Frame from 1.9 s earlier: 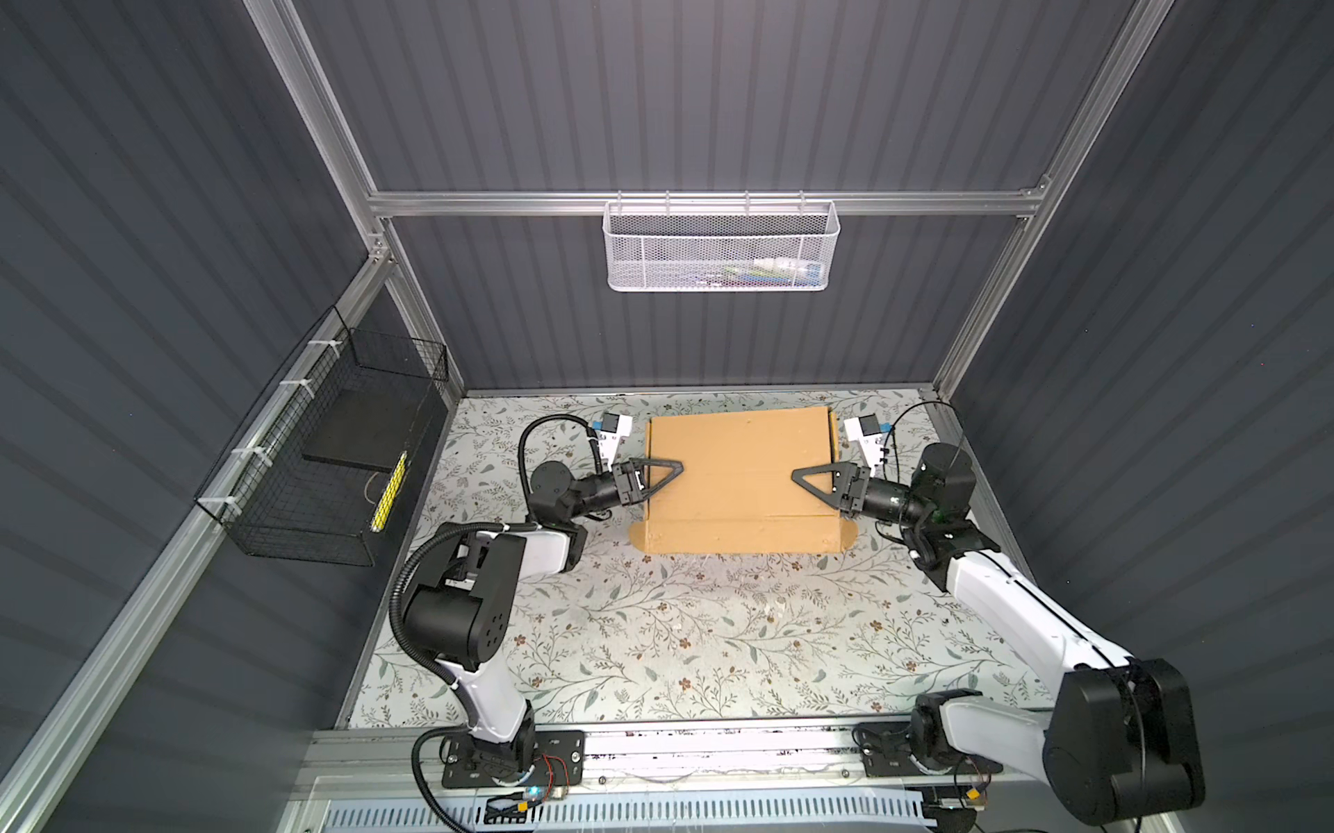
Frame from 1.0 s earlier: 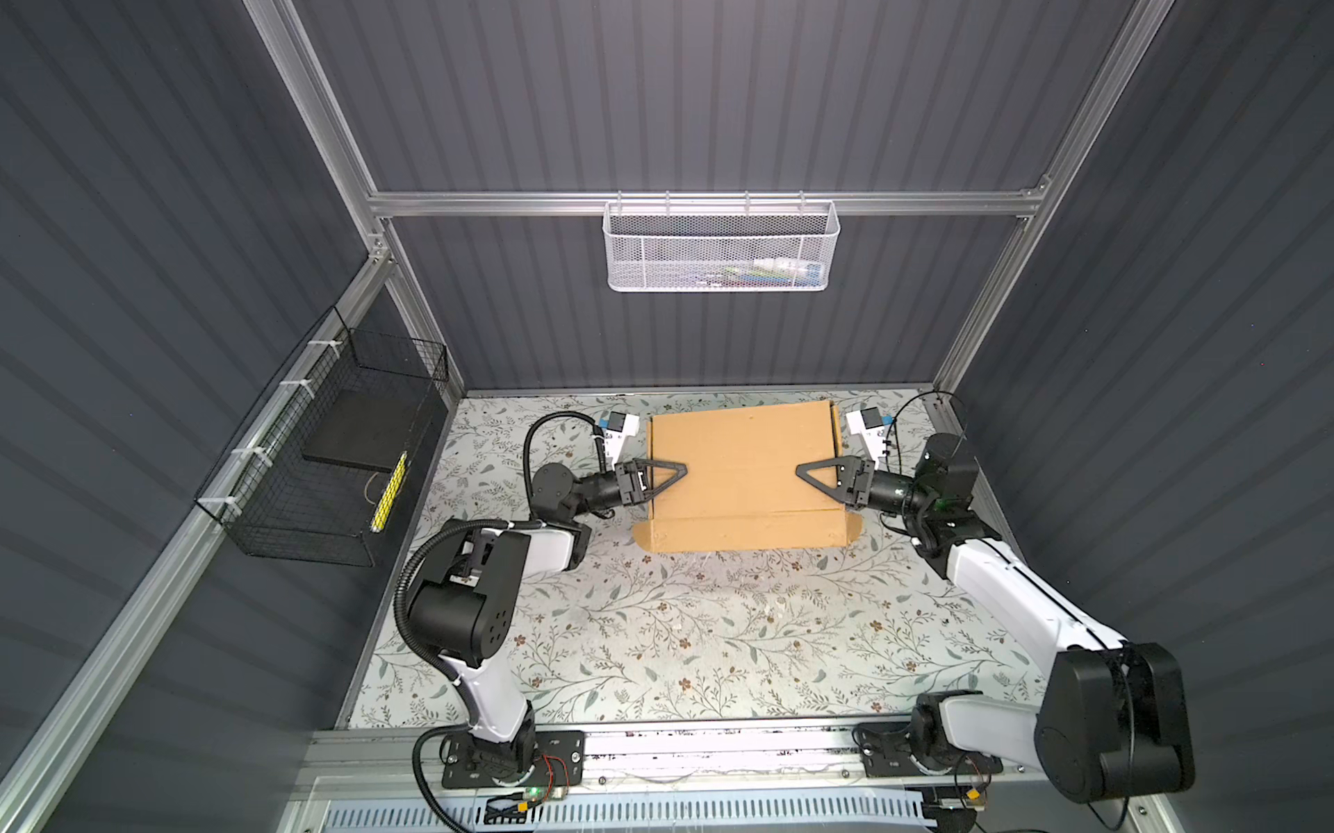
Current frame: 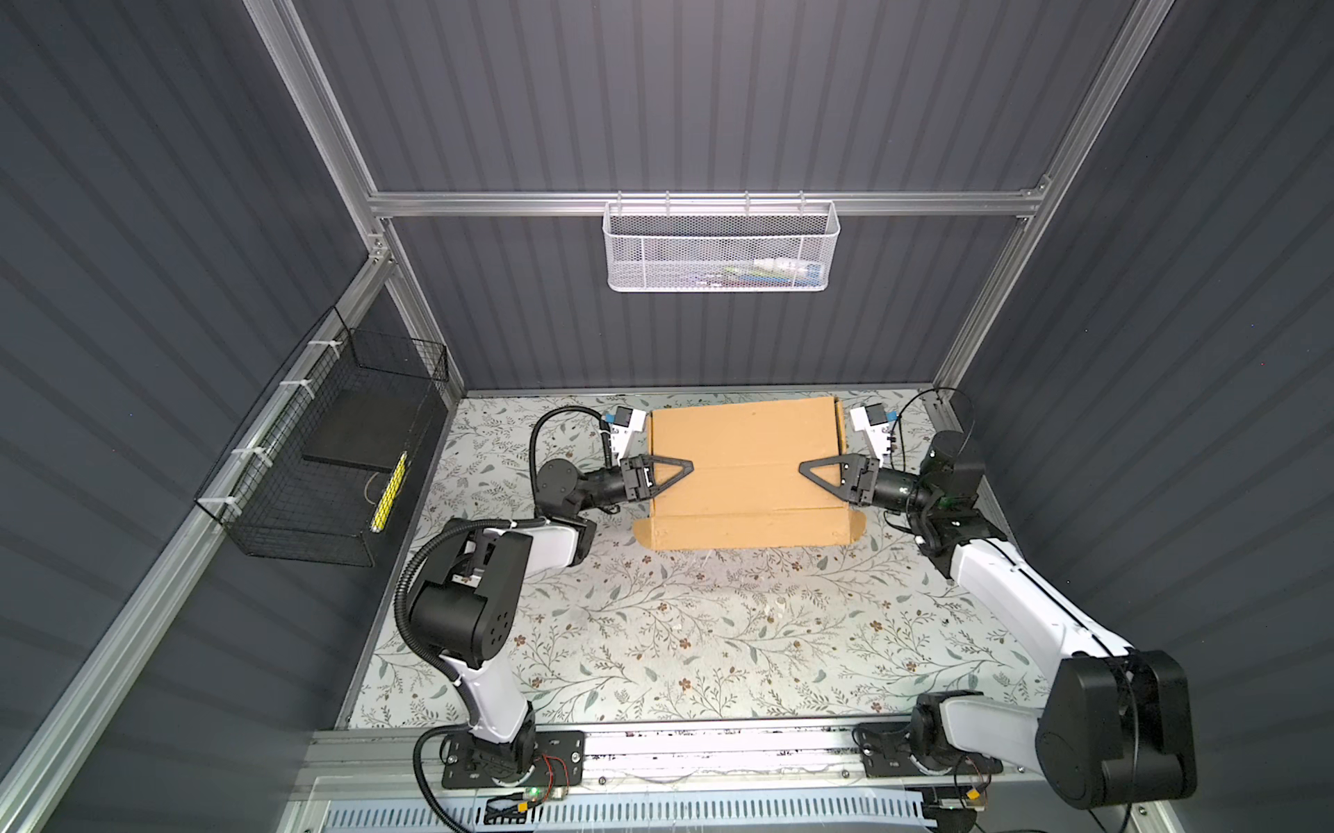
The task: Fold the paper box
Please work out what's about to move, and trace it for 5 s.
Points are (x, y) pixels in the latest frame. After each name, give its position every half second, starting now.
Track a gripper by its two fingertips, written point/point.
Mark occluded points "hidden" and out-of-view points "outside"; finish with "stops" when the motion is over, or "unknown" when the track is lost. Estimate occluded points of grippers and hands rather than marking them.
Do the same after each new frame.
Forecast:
brown cardboard box: (746, 475) (746, 475) (746, 474) (746, 473) (731, 461) (715, 453) (706, 458) (704, 470) (701, 479) (695, 493) (691, 500)
robot's left gripper: (694, 469)/(693, 467) (695, 469)/(694, 467) (696, 467)/(694, 465) (692, 464)/(690, 461) (676, 456)/(673, 450) (664, 463)/(663, 448) (657, 463)/(660, 443) (653, 481)/(656, 457) (642, 481)/(646, 455) (635, 491)/(644, 466) (631, 495)/(641, 470)
robot's right gripper: (799, 469)/(799, 472) (800, 470)/(800, 473) (801, 471)/(803, 473) (812, 471)/(817, 471) (841, 476)/(852, 471) (850, 471)/(875, 460) (841, 482)/(869, 473) (817, 501)/(844, 481) (789, 526)/(814, 494) (773, 538)/(797, 502) (757, 549)/(779, 507)

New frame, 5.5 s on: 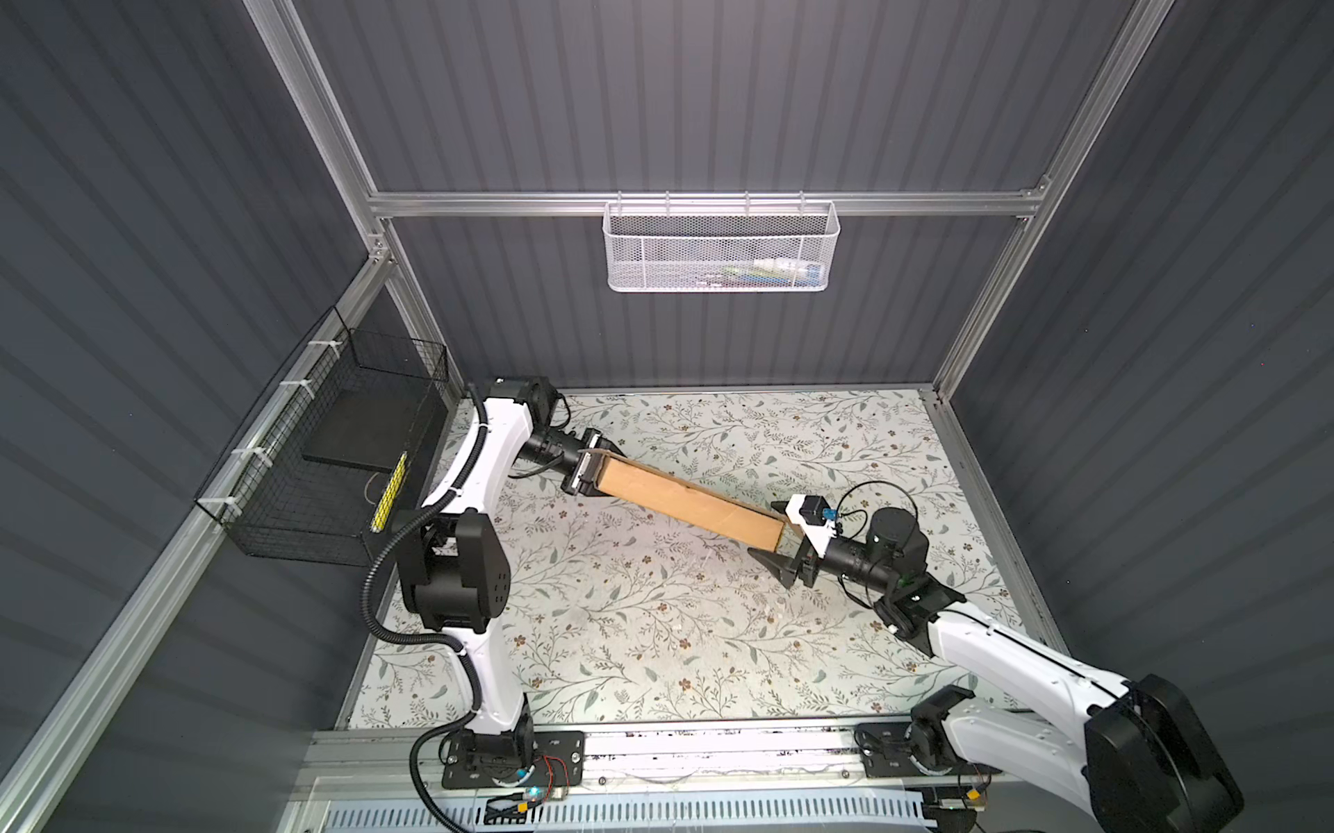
robot's left gripper: (631, 496)/(642, 471) (630, 497)/(641, 473) (629, 498)/(640, 474) (628, 498)/(640, 473) (628, 502)/(643, 469) (629, 505)/(644, 471) (631, 498)/(647, 463) (622, 489)/(640, 450) (598, 480)/(615, 443) (579, 471)/(596, 439) (559, 432)/(576, 402)
robot's right gripper: (749, 550)/(770, 506) (732, 559)/(753, 514) (730, 551)/(749, 515) (730, 550)/(747, 517) (729, 551)/(743, 522) (730, 551)/(743, 524) (736, 549)/(749, 523) (739, 551)/(754, 525) (745, 558)/(759, 533) (750, 572)/(763, 547) (748, 575)/(760, 549)

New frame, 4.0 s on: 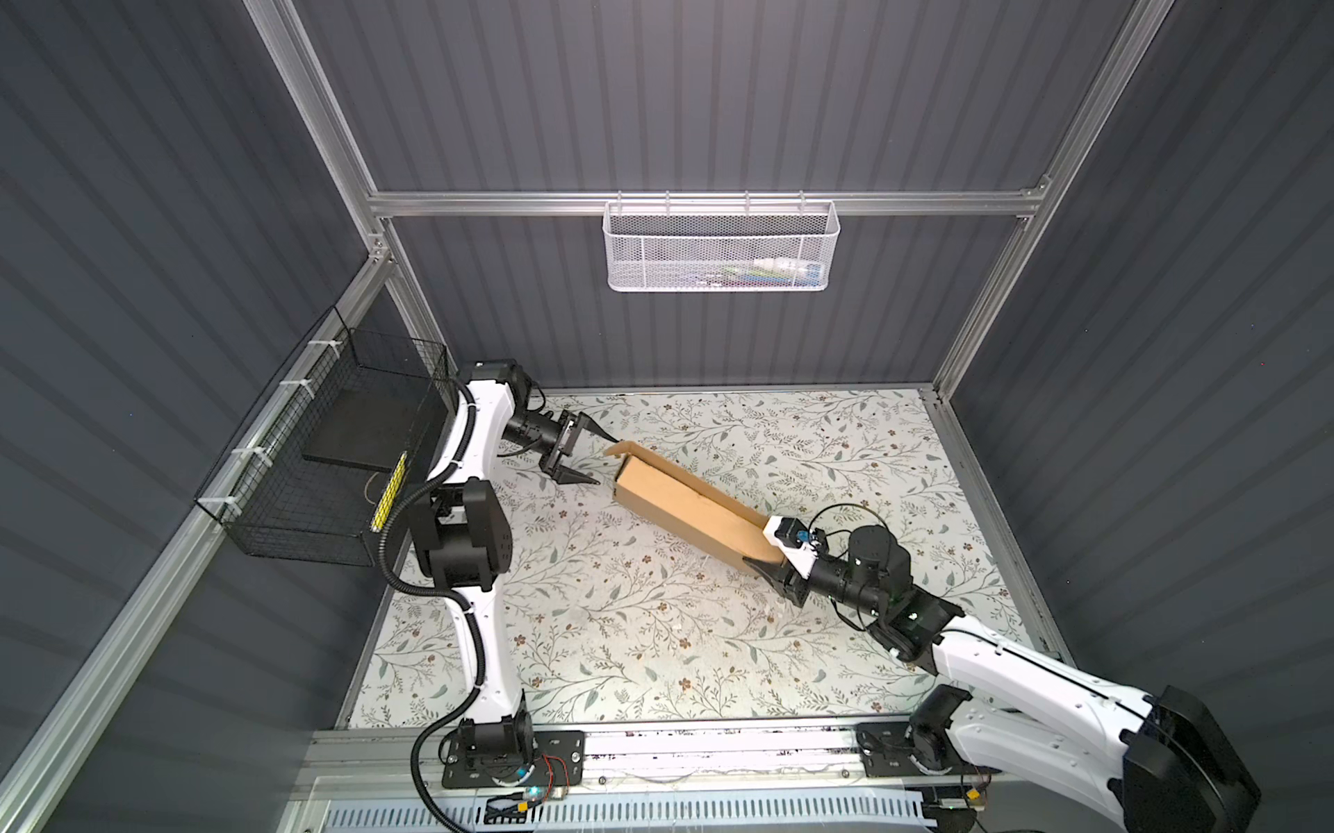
brown cardboard box: (698, 508) (697, 519) (697, 529) (695, 537) (691, 541) stops
robot's left gripper: (598, 480)/(615, 443) (579, 471)/(596, 439) (559, 432)/(576, 402) (552, 412)/(570, 397) (575, 439)/(596, 432) (588, 466)/(610, 467) (584, 490)/(606, 491) (587, 488)/(607, 489) (595, 487)/(607, 488) (603, 489)/(608, 489) (606, 489)/(608, 489)

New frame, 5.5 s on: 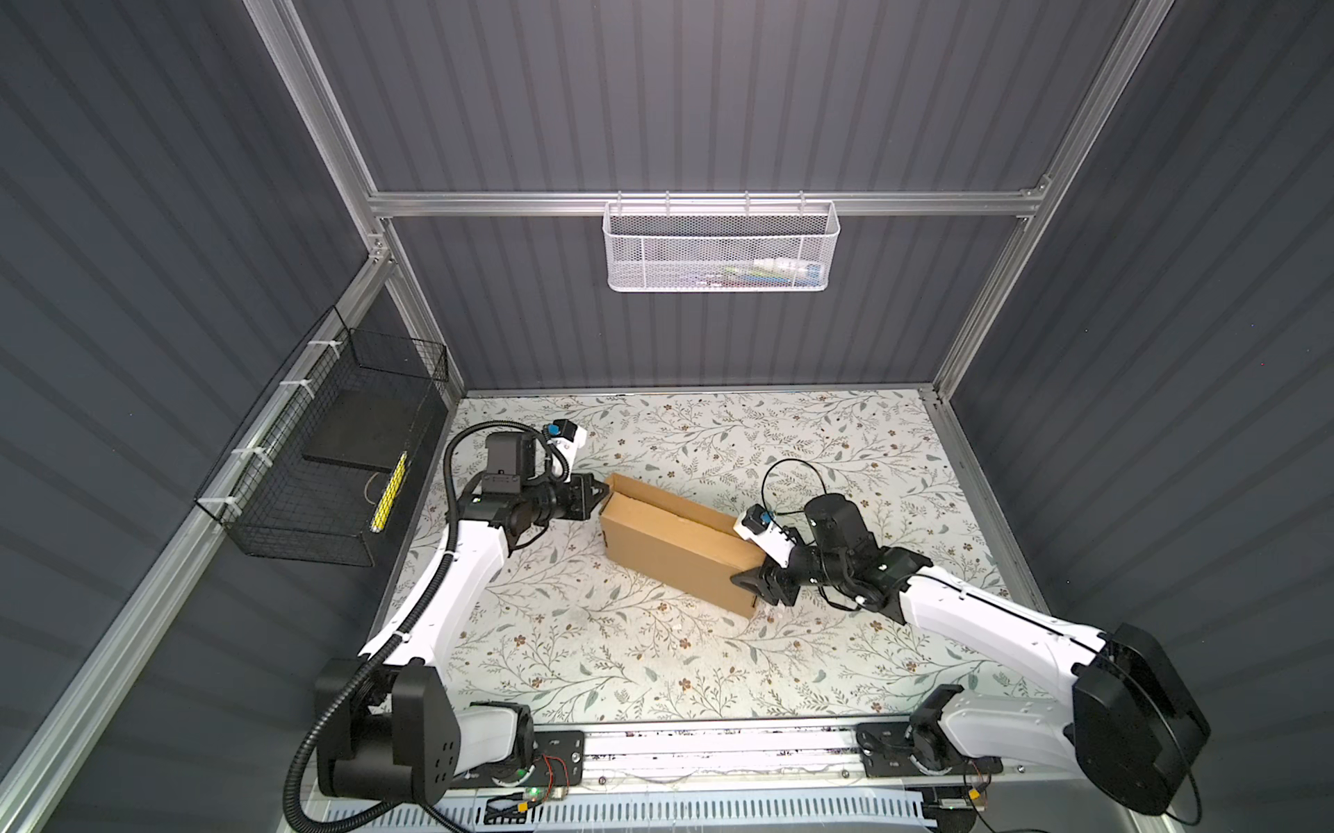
robot's left gripper: (608, 489)/(609, 490) (609, 490)/(609, 490) (609, 488)/(609, 488) (608, 485)/(609, 485) (608, 489)/(609, 489) (607, 490)/(609, 490) (607, 490)/(609, 490) (605, 492)/(610, 491) (601, 503)/(606, 502) (592, 479)/(604, 476) (604, 458)/(613, 456)

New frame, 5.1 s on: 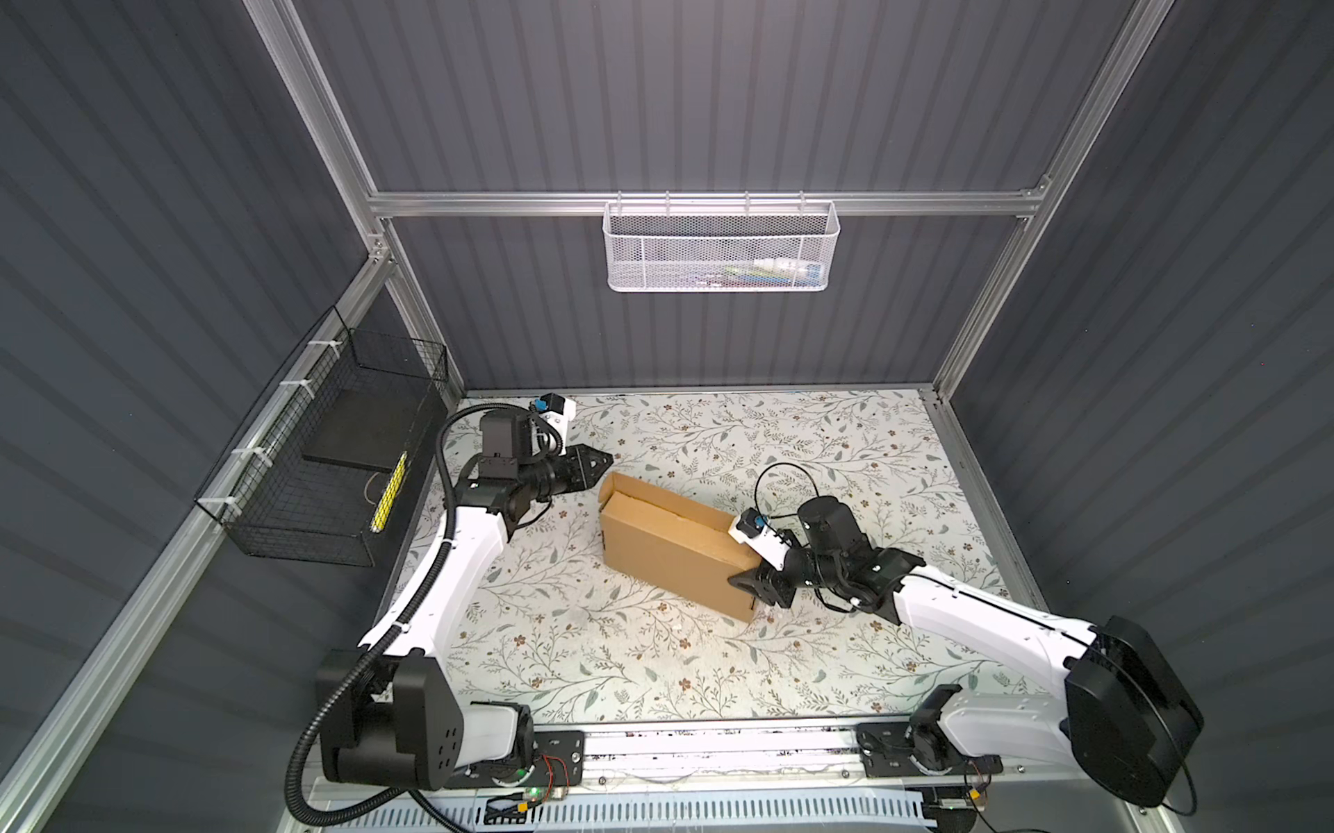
robot's left gripper: (605, 461)/(613, 459) (606, 475)/(613, 474) (609, 485)/(613, 484) (609, 489)/(610, 488) (608, 490)/(608, 490) (607, 491)/(608, 491) (609, 491)/(609, 491) (609, 490)/(609, 490) (609, 490)/(609, 490) (606, 490)/(609, 490) (594, 486)/(606, 484)

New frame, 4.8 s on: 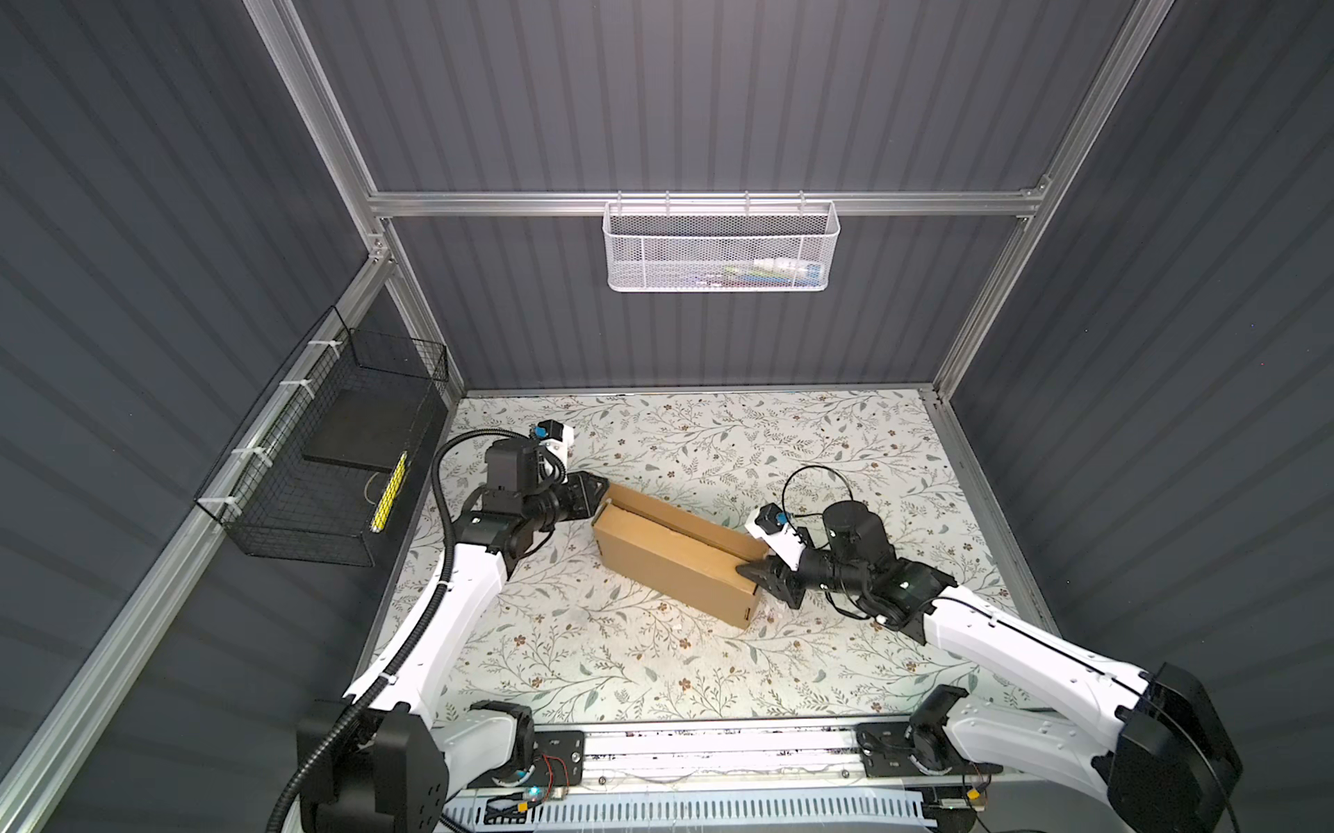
robot's left gripper: (598, 485)/(608, 483) (589, 496)/(602, 493) (596, 566)/(605, 560) (665, 583)/(671, 580) (670, 569)/(676, 567) (679, 562)/(688, 559) (663, 545)/(701, 536) (619, 517)/(668, 483) (619, 521)/(661, 478) (628, 527)/(668, 485) (631, 530)/(671, 489)

